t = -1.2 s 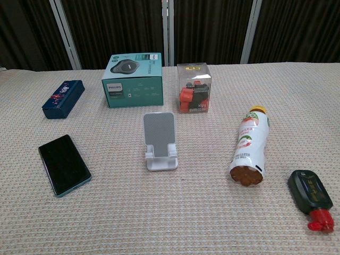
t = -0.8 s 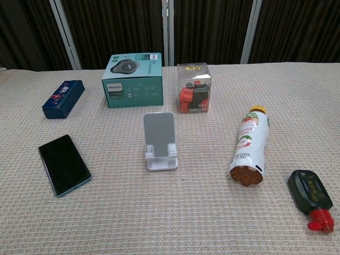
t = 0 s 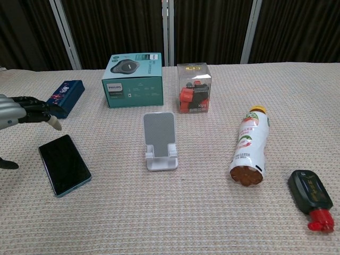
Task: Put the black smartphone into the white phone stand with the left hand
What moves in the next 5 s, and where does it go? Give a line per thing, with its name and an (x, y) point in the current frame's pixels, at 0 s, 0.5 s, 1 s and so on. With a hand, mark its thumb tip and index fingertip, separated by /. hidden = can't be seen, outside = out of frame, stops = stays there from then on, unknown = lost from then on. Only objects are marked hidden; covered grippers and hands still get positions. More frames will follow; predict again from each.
black smartphone: (65, 165) (65, 165) (66, 164) (62, 150) (78, 97) (144, 71) (152, 98) (154, 107) (153, 108) (155, 110) (156, 112)
left robot hand: (18, 166)/(60, 129) (45, 183)/(86, 152) (54, 184)/(88, 159) (53, 173)/(85, 147) (66, 118)/(102, 93) (127, 97)/(171, 88) (134, 123)/(177, 120) (136, 132)/(178, 129) (137, 133)/(178, 130) (139, 135)/(179, 133) (140, 138)/(180, 136)

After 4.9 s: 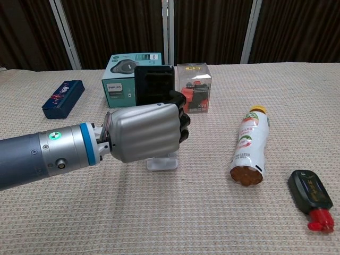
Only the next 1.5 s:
black smartphone: (156, 111) (156, 115) (156, 120) (155, 121)
left robot hand: (140, 138)/(180, 135) (139, 141)/(180, 139) (136, 142)/(186, 137) (133, 135)/(195, 119)

